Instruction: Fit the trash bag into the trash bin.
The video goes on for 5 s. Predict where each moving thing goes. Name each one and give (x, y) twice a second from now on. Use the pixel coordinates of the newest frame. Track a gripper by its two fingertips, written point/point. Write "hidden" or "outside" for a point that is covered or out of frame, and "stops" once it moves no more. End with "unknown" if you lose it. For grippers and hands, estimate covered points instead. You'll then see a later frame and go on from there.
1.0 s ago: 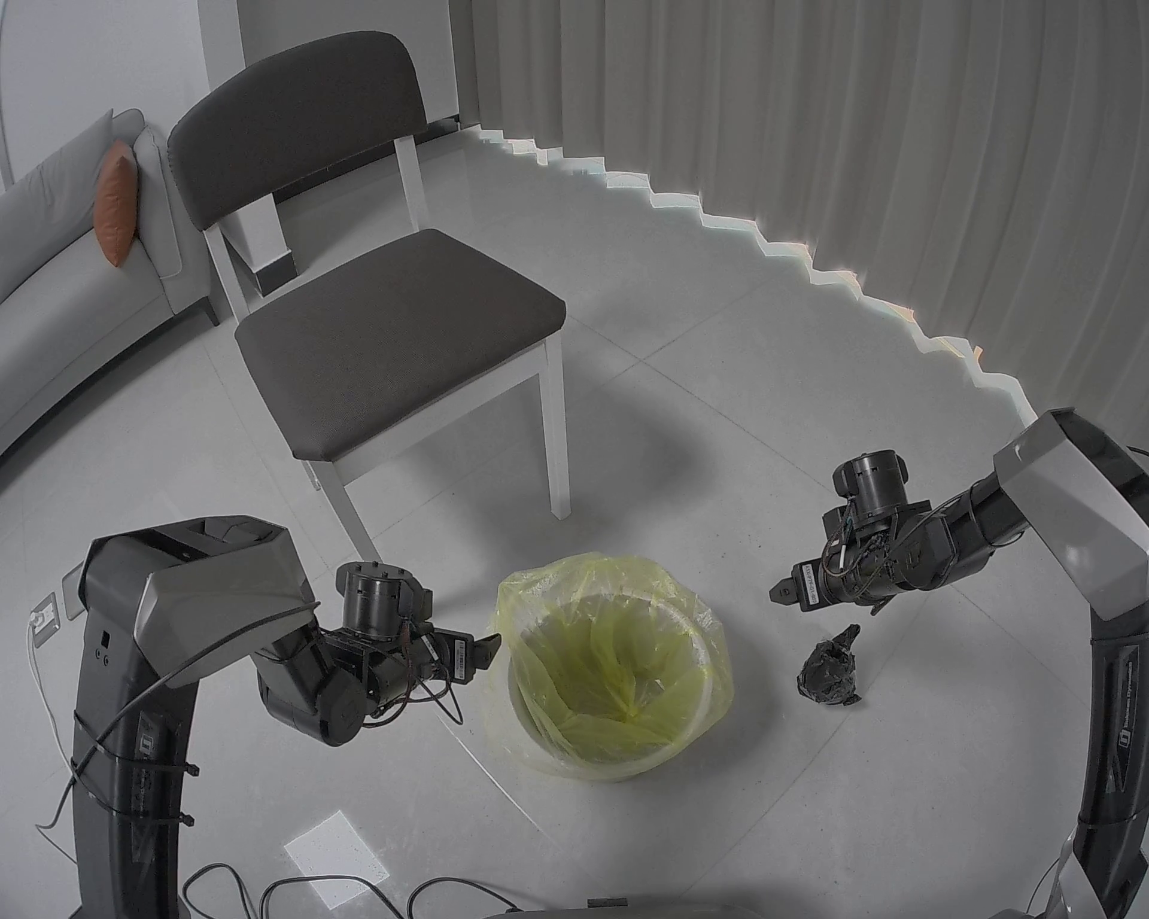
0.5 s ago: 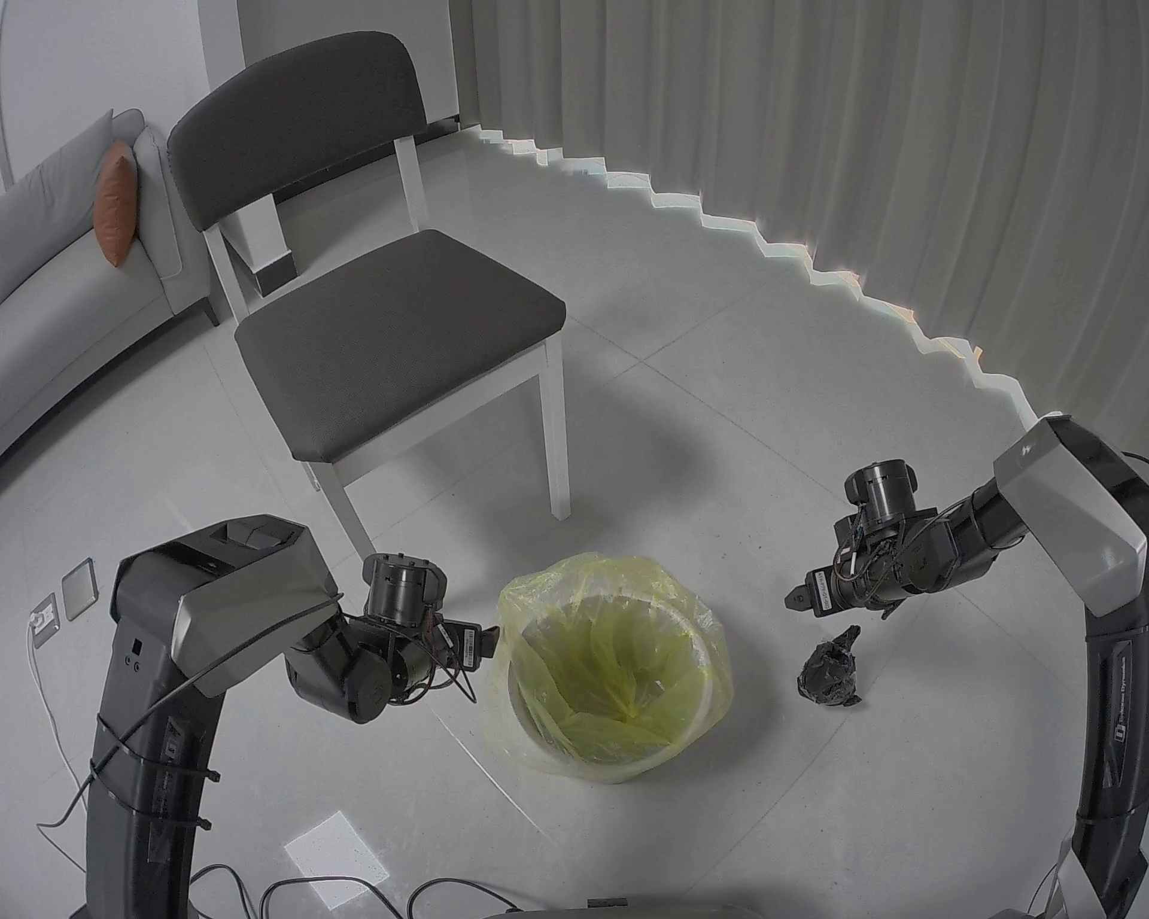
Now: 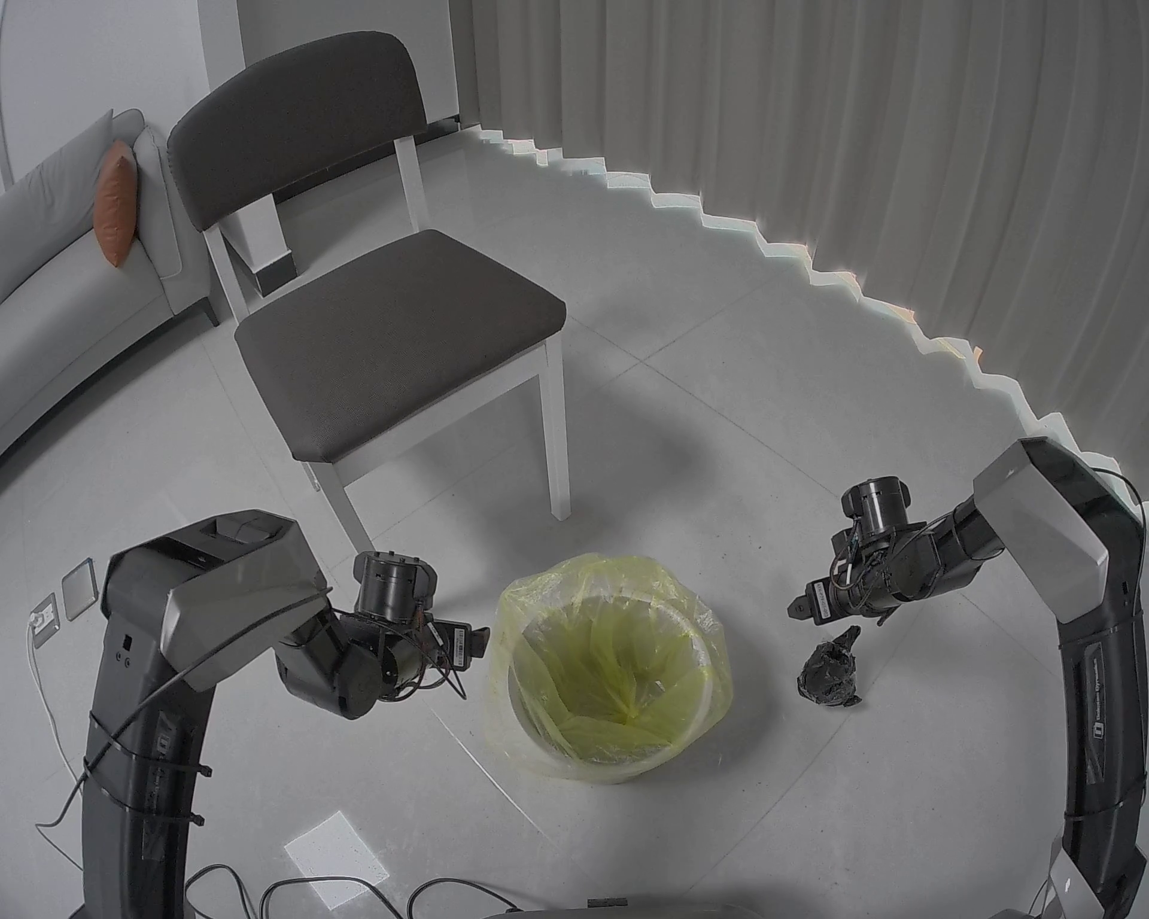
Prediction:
crumpled black plastic: (829, 671) (829, 671) (829, 671) (829, 671) (819, 629) (722, 567) (625, 649) (617, 703) (624, 695) hidden hidden
robot's left gripper: (414, 624)/(486, 636) (394, 609)/(469, 617) (392, 613)/(467, 621) (394, 614)/(469, 622) (392, 612)/(468, 620) (371, 599)/(450, 604) (351, 592)/(432, 595) (346, 595)/(427, 595) (373, 601)/(455, 604) (380, 608)/(462, 613) (382, 613)/(464, 618)
robot's right gripper: (793, 611)/(856, 593) (809, 614)/(869, 597) (809, 642)/(866, 624) (820, 661)/(858, 648) (836, 615)/(839, 614) (750, 539)/(754, 536) (633, 620)/(637, 617) (597, 685)/(622, 668) (581, 685)/(656, 637) (587, 662)/(657, 601) (560, 655)/(633, 600)

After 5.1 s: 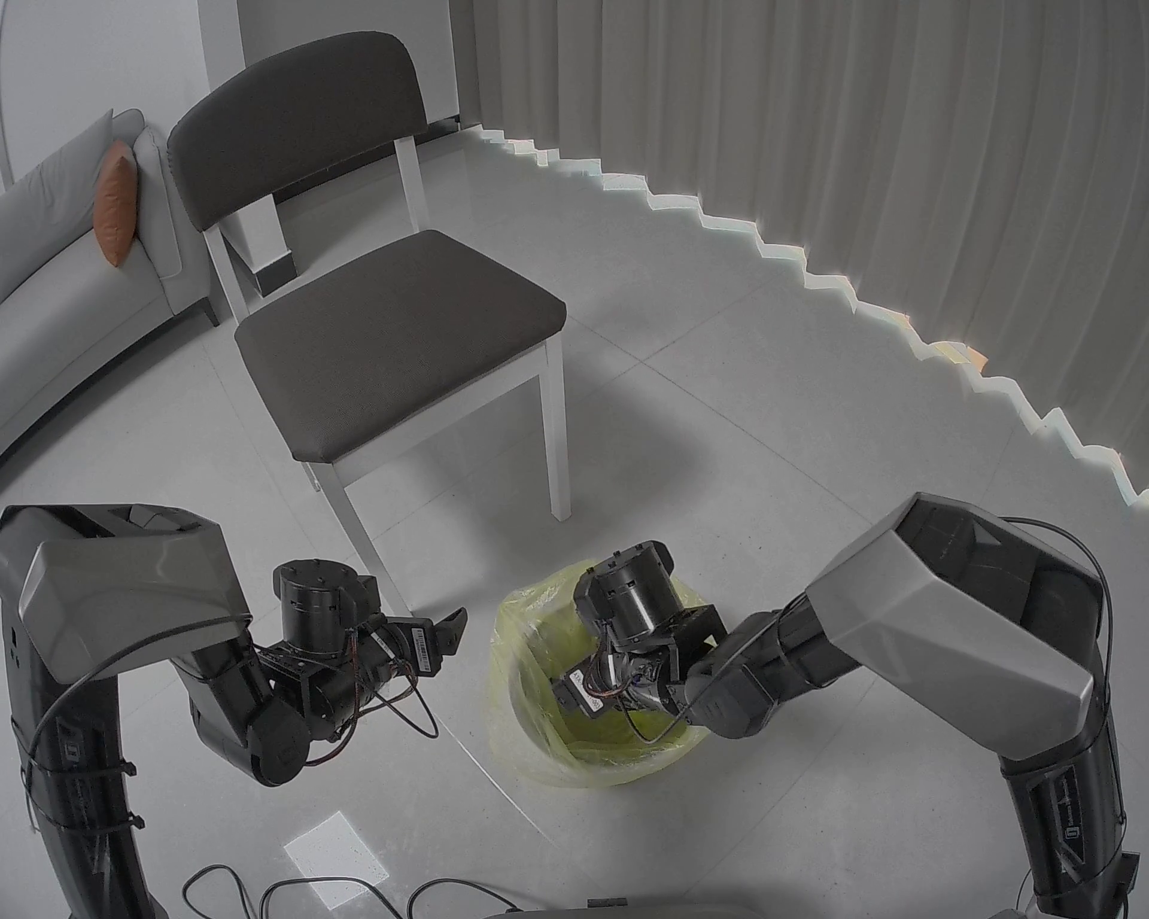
robot's left gripper: (382, 614)/(464, 619) (379, 618)/(461, 622) (380, 619)/(461, 622) (374, 618)/(455, 621) (376, 606)/(458, 608) (363, 603)/(446, 604) (356, 604)/(438, 604) (343, 583)/(428, 581) (299, 531)/(388, 524) (169, 538)/(253, 528) (50, 647)/(110, 659)
robot's right gripper: (556, 674)/(631, 624) (543, 653)/(635, 626) (555, 657)/(648, 630) (649, 564)/(742, 543) (702, 524)/(786, 507) (698, 586)/(771, 567) (701, 635)/(770, 612) (719, 616)/(790, 590) (786, 506)/(868, 487) (945, 489)/(1027, 476) (1111, 604)/outside

